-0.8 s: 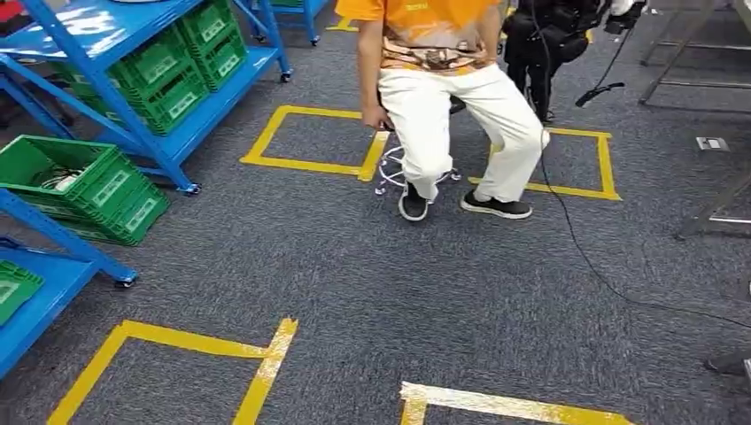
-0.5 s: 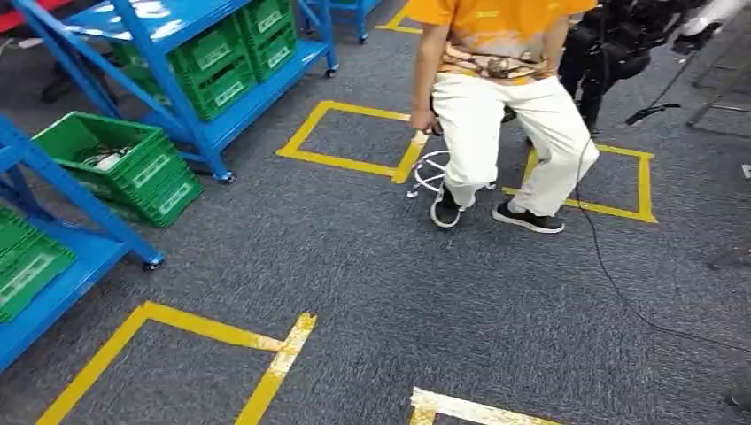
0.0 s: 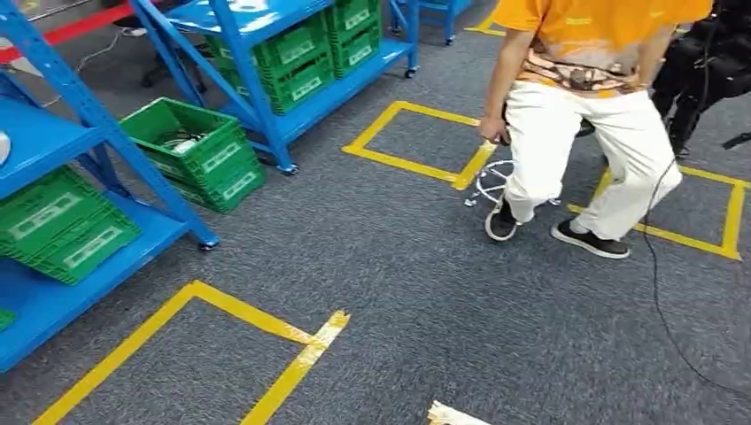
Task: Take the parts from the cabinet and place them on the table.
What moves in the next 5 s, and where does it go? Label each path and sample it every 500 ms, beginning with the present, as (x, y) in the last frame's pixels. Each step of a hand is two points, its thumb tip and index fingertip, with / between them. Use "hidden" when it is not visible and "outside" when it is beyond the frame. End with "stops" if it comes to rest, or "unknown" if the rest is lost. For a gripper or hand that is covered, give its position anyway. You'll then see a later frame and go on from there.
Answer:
human hand on the left: (506, 137)/(496, 143) (588, 156)/(577, 163) (671, 187)/(659, 193) (721, 205)/(709, 211) outside outside outside outside outside outside outside

